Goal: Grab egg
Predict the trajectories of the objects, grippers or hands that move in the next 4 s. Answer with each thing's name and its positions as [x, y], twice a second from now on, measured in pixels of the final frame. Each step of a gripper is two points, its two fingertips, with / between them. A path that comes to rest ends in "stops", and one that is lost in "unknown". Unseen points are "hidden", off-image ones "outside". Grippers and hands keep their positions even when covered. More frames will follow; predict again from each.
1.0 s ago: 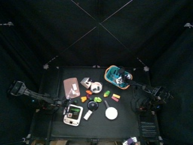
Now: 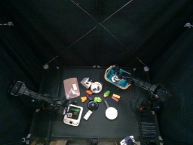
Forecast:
robot's right gripper: [112, 80]/[117, 78] [113, 80]/[118, 79] [112, 81]/[118, 79] [112, 81]/[117, 79] [113, 82]/[118, 80] [113, 82]/[118, 80] [114, 83]/[120, 81] stops

